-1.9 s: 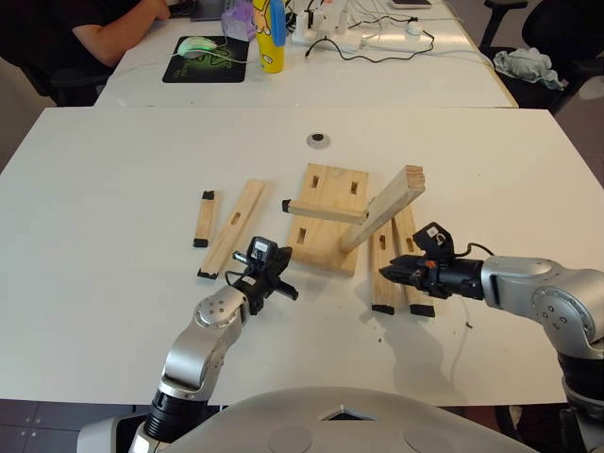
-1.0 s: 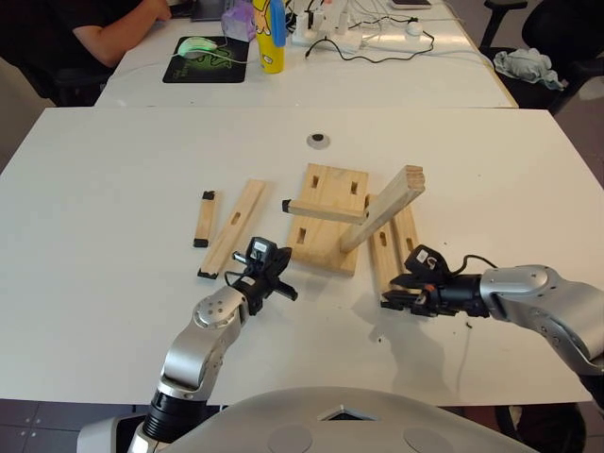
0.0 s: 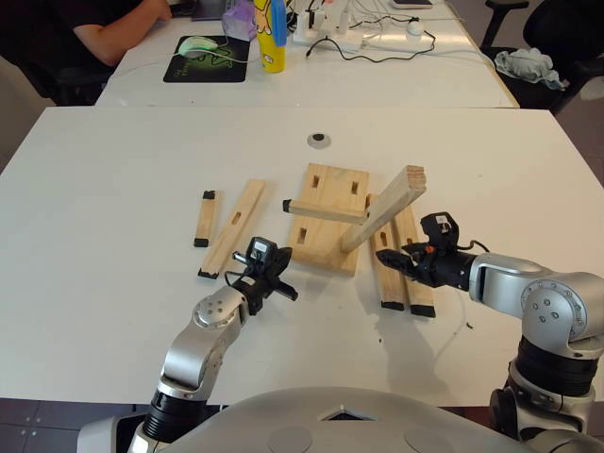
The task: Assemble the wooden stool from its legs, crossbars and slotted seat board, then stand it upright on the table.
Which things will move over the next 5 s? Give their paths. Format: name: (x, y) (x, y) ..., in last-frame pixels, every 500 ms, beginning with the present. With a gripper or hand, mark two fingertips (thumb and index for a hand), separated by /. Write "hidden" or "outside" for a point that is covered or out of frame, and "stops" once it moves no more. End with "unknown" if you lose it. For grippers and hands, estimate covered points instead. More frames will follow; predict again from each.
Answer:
wooden stool leg: (383, 250) (383, 251) (384, 251) (400, 225) (455, 105) (505, 14) (405, 138) (324, 243) (327, 252) (325, 259) (276, 248)
left gripper: (289, 246)/(292, 249) (290, 246)/(293, 249) (291, 245)/(293, 248) (289, 244)/(292, 248) (284, 240)/(291, 245) (275, 234)/(286, 243) (279, 219)/(297, 237) (280, 212)/(311, 234) (279, 218)/(310, 233) (285, 224)/(309, 239) (242, 220)/(263, 232)
right gripper: (376, 253)/(401, 247) (370, 257)/(398, 250) (368, 260)/(397, 254) (377, 263)/(398, 259) outside outside outside (354, 292)/(357, 258) (359, 299)/(359, 264) (363, 299)/(354, 268) (356, 283)/(358, 262)

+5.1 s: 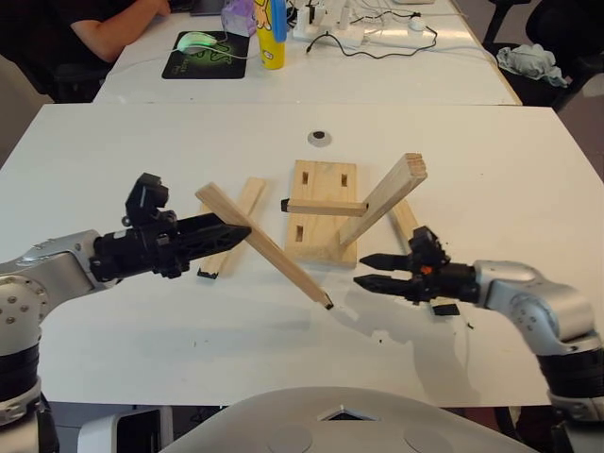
slotted wooden seat board: (323, 211) (323, 211) (330, 201) (331, 196) stops
wooden stool leg: (382, 199) (382, 199) (397, 177) (401, 168) stops
short wooden crossbar: (324, 208) (324, 208) (342, 194) (347, 188) stops
wooden stool leg: (263, 244) (227, 225) (222, 209) (237, 170) (262, 175) (275, 171) (280, 180) (278, 190) (274, 188) (277, 182) (293, 180)
left gripper: (231, 219)/(252, 230) (197, 199)/(216, 211) (194, 186)/(213, 197) (215, 150)/(236, 165) (244, 154)/(264, 174) (258, 149)/(278, 172) (261, 162)/(280, 184) (258, 171)/(276, 194) (254, 168)/(272, 193) (261, 163)/(277, 187) (284, 161)/(298, 185)
right gripper: (354, 278)/(360, 260) (331, 277)/(335, 271) (351, 253)/(354, 249) (327, 251)/(330, 247) (332, 230)/(335, 227) (332, 225)/(334, 222) (331, 225)/(333, 222) (329, 225)/(332, 222) (328, 225)/(331, 222) (322, 226)/(325, 223) (322, 226)/(325, 223)

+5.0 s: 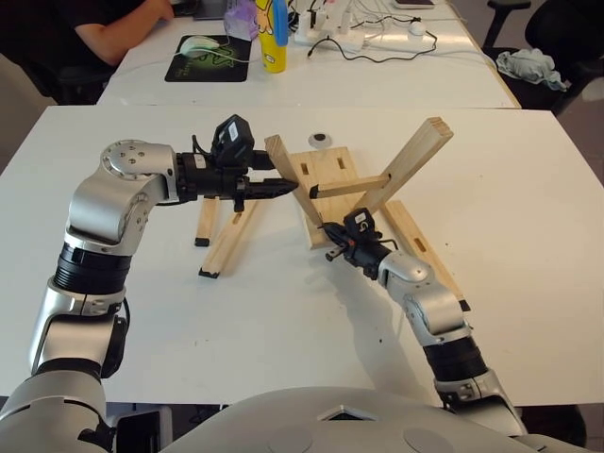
wooden stool leg: (402, 170) (404, 173) (406, 171) (408, 170) (414, 172) (415, 173) (416, 174) (417, 174) (411, 172) (405, 171) (397, 169)
short wooden crossbar: (349, 187) (353, 188) (355, 186) (357, 185) (362, 186) (363, 186) (364, 187) (365, 187) (360, 188) (354, 189) (347, 188)
wooden stool leg: (293, 180) (302, 184) (304, 182) (305, 180) (311, 180) (313, 179) (319, 180) (321, 181) (317, 184) (312, 187) (303, 187)
left gripper: (284, 161)/(298, 185) (294, 165)/(308, 187) (296, 163)/(309, 185) (296, 161)/(309, 183) (303, 160)/(316, 182) (306, 158)/(319, 181) (314, 161)/(326, 183) (307, 158)/(318, 182) (272, 152)/(286, 175) (253, 132)/(267, 151) (299, 51)/(306, 59)
right gripper: (322, 226)/(325, 223) (325, 230)/(327, 226) (345, 223)/(349, 220) (348, 220)/(352, 217) (344, 221)/(347, 219) (342, 222)/(346, 219) (341, 223)/(345, 220) (336, 224)/(340, 221) (333, 224)/(337, 221) (329, 224)/(332, 222) (320, 224)/(324, 221)
hand on the left: (169, 8)/(174, 16) (178, 19)/(183, 27) (177, 19)/(182, 27) (174, 14)/(178, 23) (174, 5)/(173, 5) (175, 3)/(172, 1) (175, 3)/(173, 1) (180, 3)/(177, 1) (175, 4)/(171, 1) (170, 5)/(167, 1) (168, 6)/(164, 2)

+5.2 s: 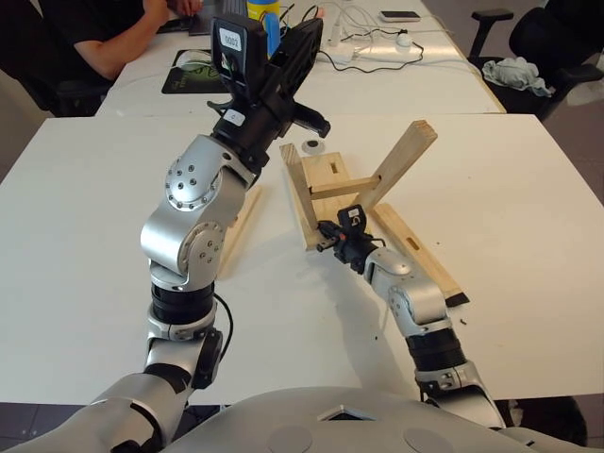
slotted wooden seat board: (326, 200) (326, 199) (327, 199) (327, 198) (326, 200) (325, 200) (335, 199) stops
wooden stool leg: (394, 169) (395, 170) (397, 171) (398, 172) (393, 172) (393, 173) (393, 183) (401, 182) (401, 182) (401, 182) (390, 181)
wooden stool leg: (299, 187) (301, 187) (302, 187) (304, 187) (300, 187) (299, 187) (296, 177) (298, 174) (298, 174) (298, 174) (289, 168)
left gripper: (317, 19)/(322, 22) (330, 50)/(334, 53) (343, 82)/(347, 85) (356, 113)/(360, 117) (340, 103)/(344, 106) (332, 104)/(337, 108) (269, 78)/(274, 80) (222, 105)/(227, 105) (232, 133)/(237, 133) (229, 123)/(234, 123) (274, 176)/(278, 177)
right gripper: (317, 224)/(321, 221) (324, 223)/(328, 221) (331, 223)/(335, 220) (338, 223)/(342, 220) (336, 225)/(339, 222) (333, 226)/(337, 223) (326, 228)/(330, 225) (371, 207)/(375, 205) (444, 174)/(449, 173) (446, 163)/(451, 161) (388, 186)/(393, 183)
hand on the left: (167, 7)/(163, 2) (171, 7)/(170, 7) (175, 8)/(177, 11) (179, 8)/(184, 16) (178, 16)/(183, 24) (176, 17)/(181, 25) (177, 16)/(182, 23) (176, 4)/(181, 10) (176, 4)/(181, 10) (179, 2)/(185, 7) (179, 2)/(185, 7)

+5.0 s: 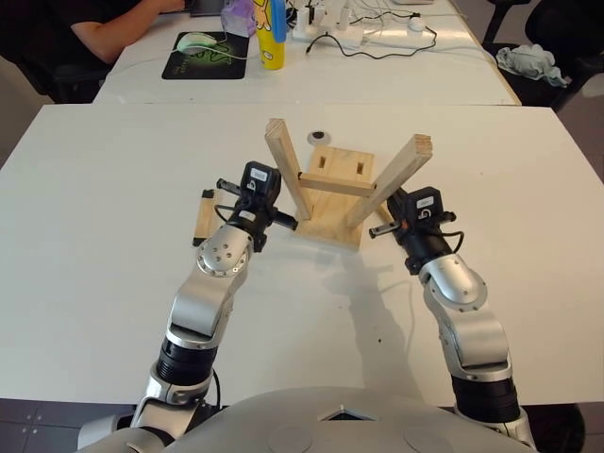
slotted wooden seat board: (334, 196) (334, 196) (330, 196) (322, 196) (314, 197) (307, 198) (306, 198) (315, 199) (325, 213) (319, 234) (320, 234)
wooden stool leg: (390, 181) (390, 181) (382, 183) (349, 185) (318, 186) (291, 187) (285, 187) (281, 170) (276, 144) (282, 141) (283, 141)
short wooden crossbar: (336, 185) (336, 185) (329, 185) (305, 179) (284, 173) (264, 168) (261, 167) (276, 153) (308, 139) (325, 152) (327, 152)
wooden stool leg: (289, 168) (289, 168) (282, 166) (261, 153) (249, 143) (239, 136) (237, 135) (269, 122) (337, 118) (370, 142) (372, 142)
wooden stool leg: (427, 253) (427, 253) (427, 253) (427, 253) (427, 253) (427, 253) (427, 253) (430, 256) (436, 263) (438, 267) (439, 267)
left gripper: (274, 176)/(278, 177) (278, 212)/(282, 216) (295, 235)/(297, 239) (287, 226)/(289, 230) (278, 215)/(280, 219) (270, 205)/(273, 209) (252, 192)/(255, 195) (248, 203)/(250, 207) (248, 218)/(251, 221) (234, 217)/(241, 220) (186, 196)/(204, 198)
right gripper: (388, 186)/(393, 183) (385, 192)/(389, 189) (366, 201)/(369, 197) (337, 208)/(340, 204) (318, 206)/(320, 202) (301, 203)/(304, 199) (351, 189)/(353, 185) (355, 204)/(356, 200) (333, 243)/(333, 240) (297, 257)/(298, 253) (308, 225)/(311, 221)
hand on the left: (179, 2)/(185, 7) (180, 2)/(186, 6) (180, 2)/(185, 6) (179, 2)/(185, 6) (179, 2)/(185, 6) (179, 2)/(185, 6) (164, 4)/(168, 9) stops

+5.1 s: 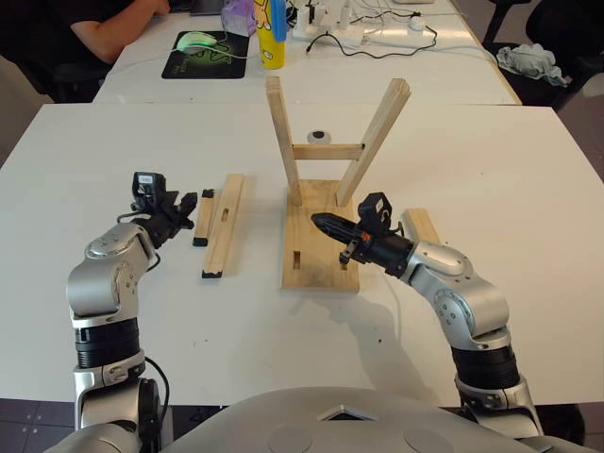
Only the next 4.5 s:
short wooden crossbar: (205, 218) (205, 218) (203, 217) (212, 200) (232, 169) (267, 166) (294, 175) (294, 176) (306, 210) (410, 220)
left gripper: (176, 192)/(196, 193) (185, 206)/(206, 208) (189, 218)/(207, 221) (199, 208)/(216, 213) (216, 178)/(234, 188) (249, 174)/(266, 187) (275, 181)/(291, 196) (277, 182)/(293, 196) (264, 145)/(291, 164) (228, 145)/(256, 157)
right gripper: (311, 218)/(313, 214) (305, 217)/(308, 213) (302, 217)/(305, 213) (302, 202)/(305, 200) (304, 171)/(308, 172) (302, 151)/(310, 156) (301, 142)/(311, 150) (305, 141)/(311, 148) (310, 179)/(315, 185) (418, 190)/(424, 196)

